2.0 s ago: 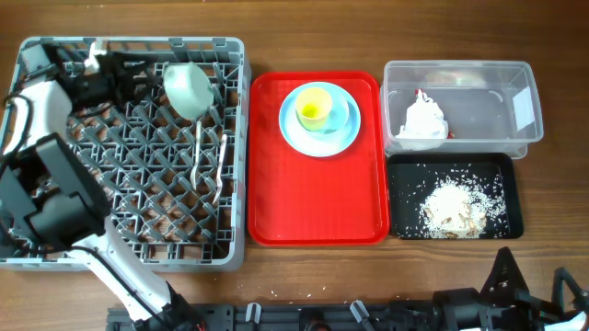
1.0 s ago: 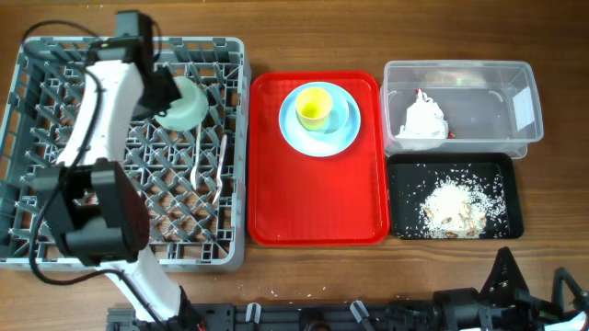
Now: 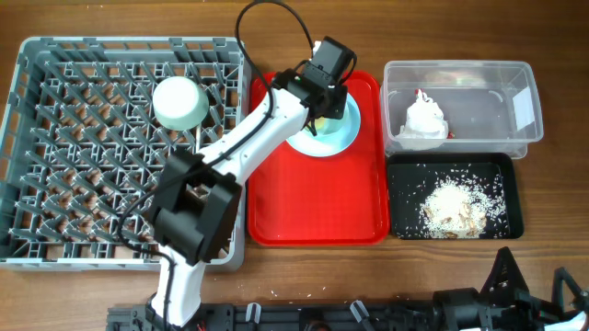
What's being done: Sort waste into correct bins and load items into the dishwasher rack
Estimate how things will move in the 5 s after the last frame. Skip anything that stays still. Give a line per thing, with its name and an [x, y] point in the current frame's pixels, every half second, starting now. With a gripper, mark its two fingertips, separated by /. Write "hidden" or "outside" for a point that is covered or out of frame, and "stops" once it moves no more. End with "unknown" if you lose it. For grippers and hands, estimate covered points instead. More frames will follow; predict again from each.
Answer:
yellow cup: [314, 108] hidden [191, 137] [184, 151] [176, 159] [171, 157] [166, 154] [164, 154] [163, 155] [161, 161] [160, 162]
robot's left gripper: [323, 98]/[332, 100] [325, 94]/[325, 94] [196, 108]/[197, 108] [169, 142]/[169, 140] [169, 133]/[169, 133] [151, 138]/[151, 138] [130, 168]/[129, 132] [158, 110]/[164, 106] [164, 130]/[164, 129] [139, 157]/[141, 156] [286, 108]/[299, 108]

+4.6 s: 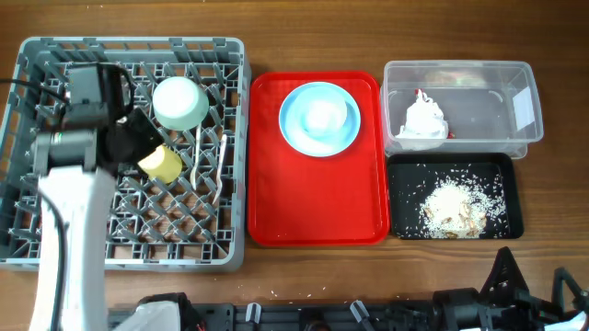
light blue bowl: [320, 112] [318, 112] [313, 113] [282, 128] [218, 180] [210, 196] [196, 219] [190, 234] [178, 234] stops
robot's left gripper: [139, 144]/[143, 141] [319, 108]/[334, 109] [329, 125]/[341, 128] [319, 123]/[319, 123] [244, 172]/[244, 172] [222, 179]/[222, 179] [195, 195]/[198, 178] [159, 197]/[184, 169] [198, 197]/[198, 197] [216, 155]/[229, 151] [228, 140]/[236, 138]

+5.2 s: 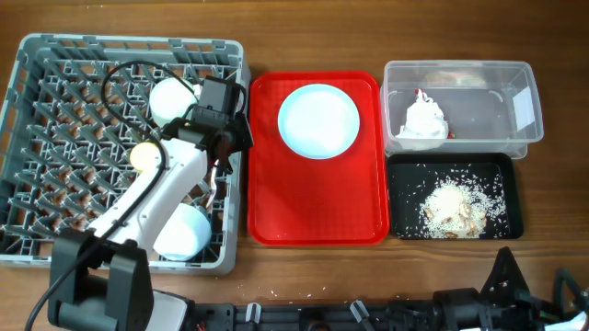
light blue plate: [318, 120] [318, 120] [318, 120] [320, 121] [320, 121] [320, 121] [317, 123] [303, 131] [300, 130] [267, 104] [216, 57]
robot's left gripper: [230, 136]/[235, 134] [231, 131]/[236, 130] [233, 131]/[235, 131] [240, 131]/[241, 131] [239, 99]/[258, 98] [335, 113]/[351, 117] [302, 154]/[311, 157] [316, 134]/[330, 136] [332, 142]/[346, 144] [330, 81]/[330, 81] [217, 46]/[217, 46]

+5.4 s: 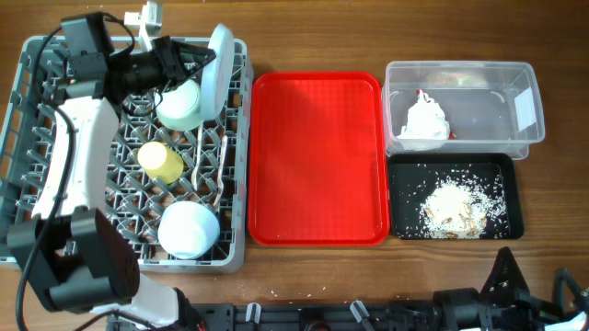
robot's left gripper: [214, 55]/[214, 55] [212, 51]/[212, 51] [223, 52]/[223, 52] [220, 49]/[220, 49] [211, 54]/[226, 43] [200, 42]/[225, 28] stops
robot's right gripper: [504, 248]/[559, 269] [504, 248]/[559, 269] [504, 248]/[559, 269] [504, 248]/[559, 269] [504, 248]/[559, 269] [504, 248]/[559, 269] [504, 248]/[559, 269] [522, 226]/[579, 241] [420, 169]/[481, 151] [394, 180]/[444, 164] [394, 180]/[444, 164]

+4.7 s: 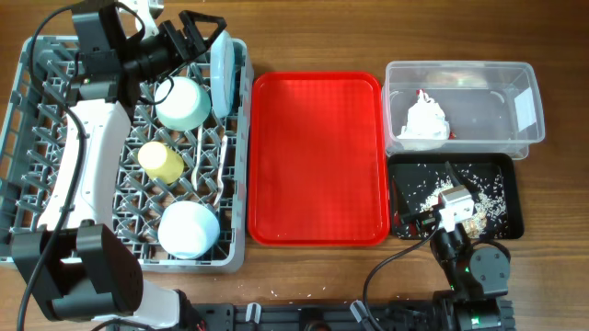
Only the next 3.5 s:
robot's left gripper: [201, 43]/[224, 24] [201, 43]/[224, 25] [152, 103]/[191, 96] [134, 162]/[178, 167] [141, 174]/[179, 164] [151, 175]/[201, 175] stops

